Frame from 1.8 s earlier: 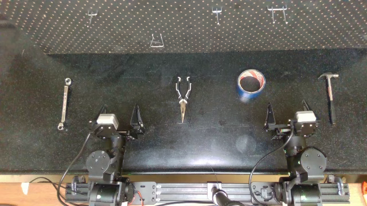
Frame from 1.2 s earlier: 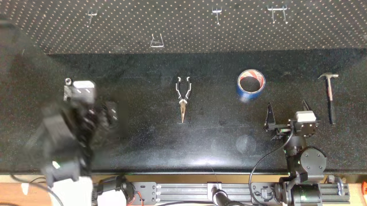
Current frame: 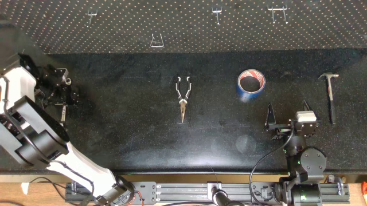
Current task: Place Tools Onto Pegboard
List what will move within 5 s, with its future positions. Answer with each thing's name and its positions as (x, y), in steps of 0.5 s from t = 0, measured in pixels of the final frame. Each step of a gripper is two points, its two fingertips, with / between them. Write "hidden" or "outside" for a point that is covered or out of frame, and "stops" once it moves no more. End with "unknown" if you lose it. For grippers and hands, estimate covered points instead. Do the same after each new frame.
silver box-end wrench: (65, 104) (55, 96) (57, 85) (94, 64) (96, 50) (97, 46) (102, 34) stops
left gripper: (60, 96)/(75, 96) (51, 92)/(61, 92) (54, 85)/(60, 84) (92, 64)/(97, 64) (93, 51)/(99, 50) (94, 46)/(99, 46) (96, 44)/(107, 43) (101, 80)/(130, 81) (159, 94)/(181, 94) (171, 90)/(194, 91) (173, 87)/(195, 87)

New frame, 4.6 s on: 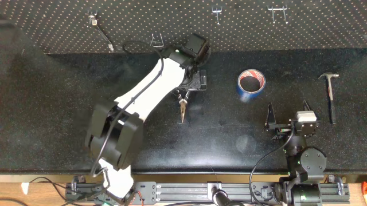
left gripper: (174, 89)/(196, 90) (173, 86)/(194, 86) (173, 89)/(194, 89) (176, 89)/(191, 89) (164, 71)/(180, 71) (153, 53)/(170, 52) (141, 34)/(159, 33) (145, 34)/(163, 33) (148, 34)/(166, 34) (138, 54)/(159, 54) (124, 78)/(150, 80)

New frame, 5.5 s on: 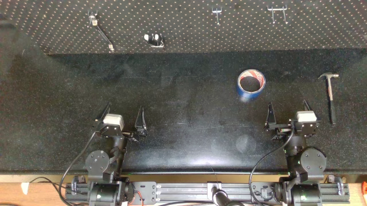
blue tape roll: (251, 84) (251, 84) (251, 84) (246, 69) (232, 37) (219, 23) stops
claw hammer with black grip: (330, 97) (330, 97) (330, 97) (330, 97) (330, 97) (330, 97) (330, 97) (330, 97) (314, 76) (286, 41) (276, 34)
right gripper: (270, 102)/(304, 100) (264, 94)/(296, 89) (247, 83)/(268, 78) (234, 71)/(240, 70) (220, 42)/(224, 40) (211, 41)/(218, 37) (271, 79)/(286, 76) (325, 102)/(336, 102) (310, 86)/(317, 86) (282, 60)/(288, 60) (268, 48)/(284, 48)

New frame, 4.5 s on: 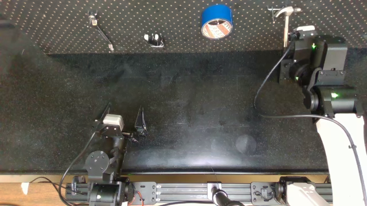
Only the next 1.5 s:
claw hammer with black grip: (286, 41) (276, 34) (276, 24) (276, 25)
right gripper: (282, 60)/(288, 60) (268, 48)/(284, 48) (262, 97)/(294, 94) (260, 104)/(293, 98)

